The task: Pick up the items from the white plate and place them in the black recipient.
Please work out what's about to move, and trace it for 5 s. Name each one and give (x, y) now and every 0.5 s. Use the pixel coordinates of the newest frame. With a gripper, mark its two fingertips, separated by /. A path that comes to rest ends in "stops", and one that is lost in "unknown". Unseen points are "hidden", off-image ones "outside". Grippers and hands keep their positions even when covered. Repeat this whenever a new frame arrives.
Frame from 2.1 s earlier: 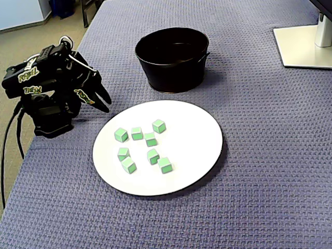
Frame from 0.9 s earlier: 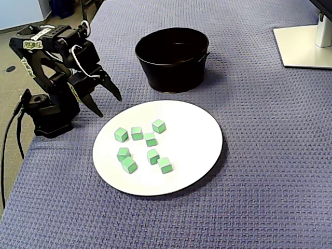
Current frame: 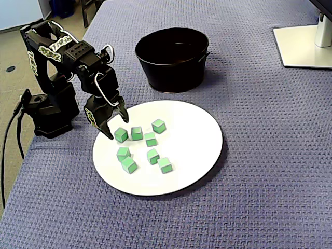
green cube: (121, 135) (129, 103) (136, 72) (149, 35) hidden hidden hidden hidden hidden hidden hidden
green cube: (137, 133) (137, 133) (137, 133) (137, 133) (137, 133) (137, 133) (137, 133) (137, 133) (138, 120) (139, 85) (151, 40)
gripper: (113, 143)/(124, 134) (116, 146)/(119, 143) (118, 123)/(120, 122) (154, 39)/(155, 37) (168, 60)/(174, 50) (155, 67)/(160, 55) (140, 131)/(145, 118) (139, 141)/(144, 128) (143, 146)/(145, 139) (137, 139)/(138, 137) (153, 11)/(154, 9)

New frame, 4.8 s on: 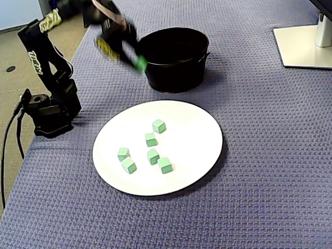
green cube: (140, 64) (167, 5) hidden hidden hidden hidden hidden hidden hidden hidden hidden
green cube: (159, 126) (159, 126) (159, 126) (159, 126) (159, 126) (159, 126) (159, 126) (156, 123) hidden (170, 25) (174, 54)
gripper: (143, 70)/(144, 69) (172, 12)/(172, 10) (173, 49)/(182, 34) (151, 89)/(172, 76) (144, 124)/(161, 114) (150, 135)/(165, 125) (152, 138)/(164, 130) (154, 138)/(155, 137) (154, 16)/(155, 14) (168, 15)/(169, 13) (168, 67)/(175, 59)

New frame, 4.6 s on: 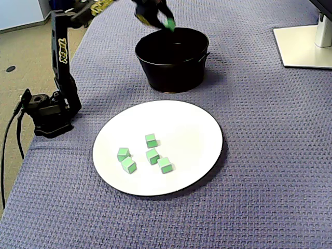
green cube: (170, 25) (175, 61) (175, 61) (175, 61) (175, 61) (175, 61) (175, 61) (175, 61) (175, 61) (176, 60) (177, 58)
green cube: (151, 141) (151, 141) (151, 141) (151, 141) (149, 139) (148, 138) (146, 137) (143, 104) hidden (174, 36) hidden
gripper: (170, 31)/(171, 30) (168, 60)/(181, 46) (160, 82)/(184, 60) (133, 140)/(158, 135) (134, 148)/(154, 145) (142, 151)/(150, 150) (142, 147)/(144, 147) (147, 64)/(149, 63) outside (177, 53)/(184, 42) (144, 65)/(153, 54)

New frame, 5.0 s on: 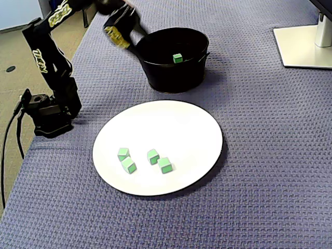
green cube: (123, 155) (123, 155) (123, 155) (124, 155) (124, 154) hidden hidden hidden (172, 36) (173, 59) (173, 64)
gripper: (144, 65)/(153, 54) (104, 145)/(114, 132) (111, 169)/(121, 155) (119, 165)/(129, 152) (124, 170)/(134, 158) (126, 169)/(127, 168) (116, 137)/(117, 136) (159, 12)/(160, 10) (179, 32)/(179, 31) (179, 43)/(181, 31) (121, 119)/(137, 108)

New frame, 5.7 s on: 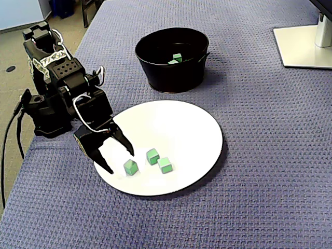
green cube: (131, 167) (131, 167) (129, 168) (123, 82) (147, 68) (171, 54) (161, 63) stops
green cube: (153, 157) (153, 157) (153, 157) (153, 157) (153, 157) (153, 157) (153, 157) (153, 157) (153, 157) (151, 158) (144, 154)
gripper: (114, 177)/(128, 169) (125, 177)/(139, 168) (127, 178)/(128, 177) (119, 88)/(121, 87) (168, 1)/outside (175, 60)/(176, 56) (174, 29)/(180, 11) (118, 66)/(137, 48) (127, 161)/(150, 154) (140, 168)/(160, 160) (142, 170)/(144, 169)

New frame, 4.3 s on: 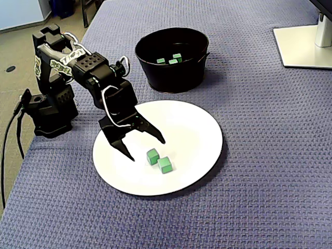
green cube: (153, 157) (147, 160) (135, 133) hidden hidden (177, 53) (184, 61) stops
gripper: (137, 165)/(158, 157) (142, 170)/(152, 166) (133, 155)/(135, 154) (154, 5)/(155, 3) (179, 29)/(179, 27) (176, 59)/(181, 49) (161, 6)/outside (143, 103)/(174, 85) (152, 164)/(181, 159) (154, 173)/(178, 168) (157, 174)/(159, 174)

